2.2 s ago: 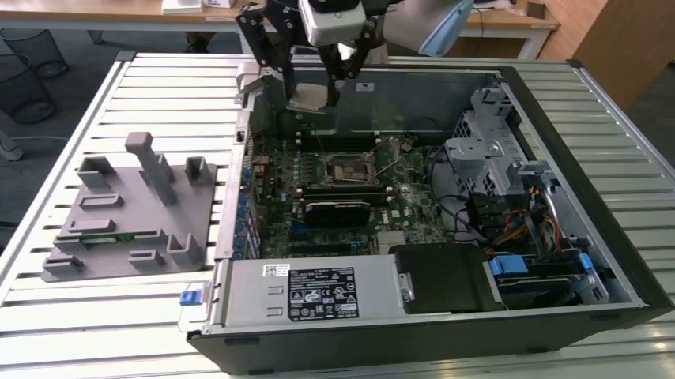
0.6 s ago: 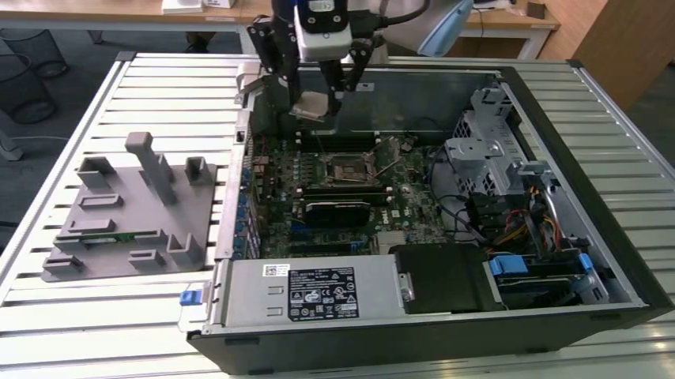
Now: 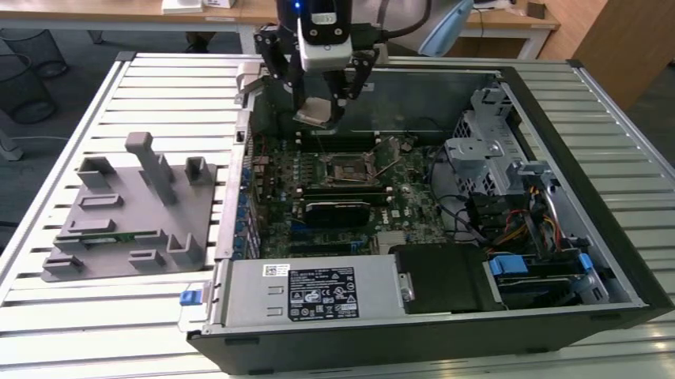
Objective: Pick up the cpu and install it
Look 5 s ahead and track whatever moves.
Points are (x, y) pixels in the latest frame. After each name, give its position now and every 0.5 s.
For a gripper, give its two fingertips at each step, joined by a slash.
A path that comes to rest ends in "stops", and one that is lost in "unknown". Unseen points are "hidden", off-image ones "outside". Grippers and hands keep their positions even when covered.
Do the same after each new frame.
silver square CPU: (314, 112) (319, 116) (322, 120) (322, 125) (322, 131) (322, 133) (322, 136) (322, 137) stops
gripper: (335, 126)/(304, 117) (341, 129)/(311, 120) (340, 135)/(312, 124) (340, 140)/(313, 128) (339, 145)/(314, 132) (338, 149)/(315, 135) (338, 153)/(316, 137) (338, 153)/(316, 138) (338, 154)/(316, 138) (337, 157)/(317, 140) (335, 160)/(318, 142)

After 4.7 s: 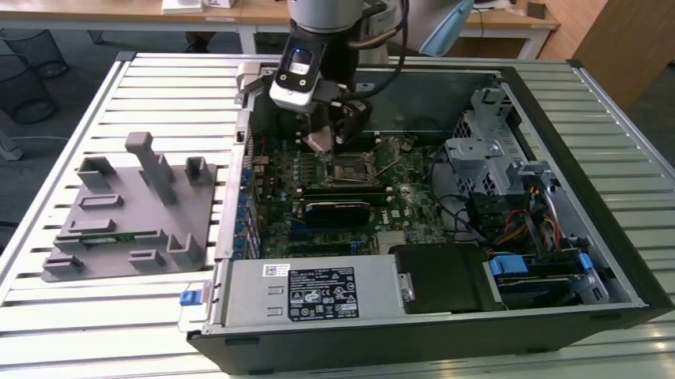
gripper: (336, 158)/(318, 141) (335, 161)/(319, 143) (334, 164)/(320, 144) (336, 163)/(322, 144) (341, 162)/(328, 143) (341, 162)/(329, 143) (340, 164)/(330, 144) stops

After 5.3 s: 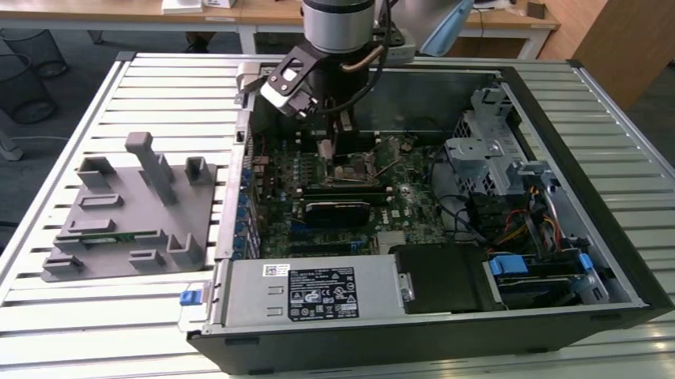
silver square CPU: (332, 148) (334, 148) (334, 148) (335, 149) (336, 151) (338, 152) (341, 153) (343, 154) (345, 155) stops
gripper: (339, 169)/(333, 149) (340, 169)/(335, 149) (340, 170)/(335, 149) (340, 170)/(335, 150) (342, 171)/(337, 151) (344, 172)/(339, 152) (345, 174)/(341, 154) (348, 173)/(344, 153) stops

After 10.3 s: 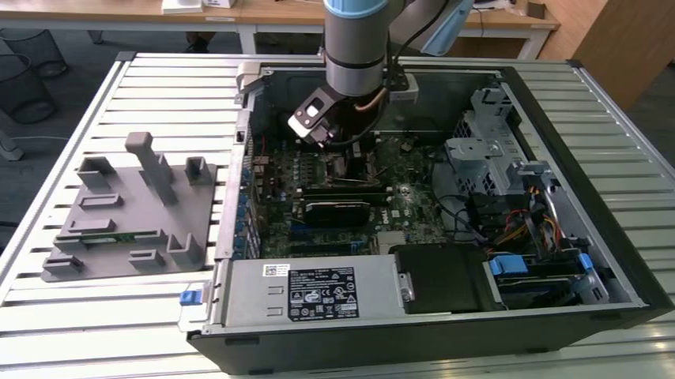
gripper: (350, 184)/(347, 165) (349, 185)/(347, 166) (349, 185)/(346, 166) (349, 186)/(346, 167) (350, 187)/(346, 165) (350, 186)/(346, 164) (350, 185)/(346, 163) (350, 184)/(346, 162) (350, 180)/(347, 163) (349, 175)/(348, 165) (349, 168)/(349, 167)

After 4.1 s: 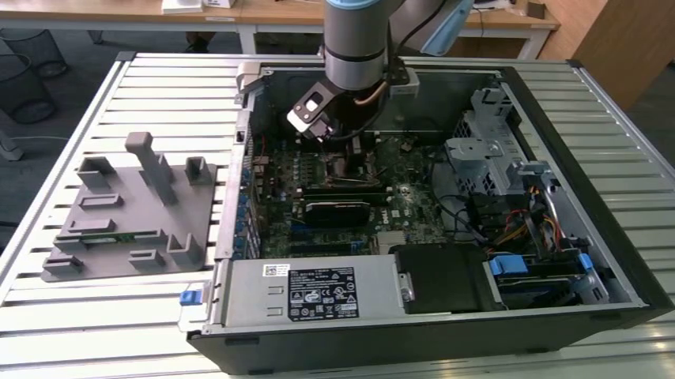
gripper: (350, 179)/(347, 163) (349, 174)/(348, 165) (349, 167)/(349, 166) (349, 166)/(349, 165) (349, 165)/(349, 164) (349, 163)/(349, 163) (349, 161)/(349, 161) (350, 160)/(350, 160) stops

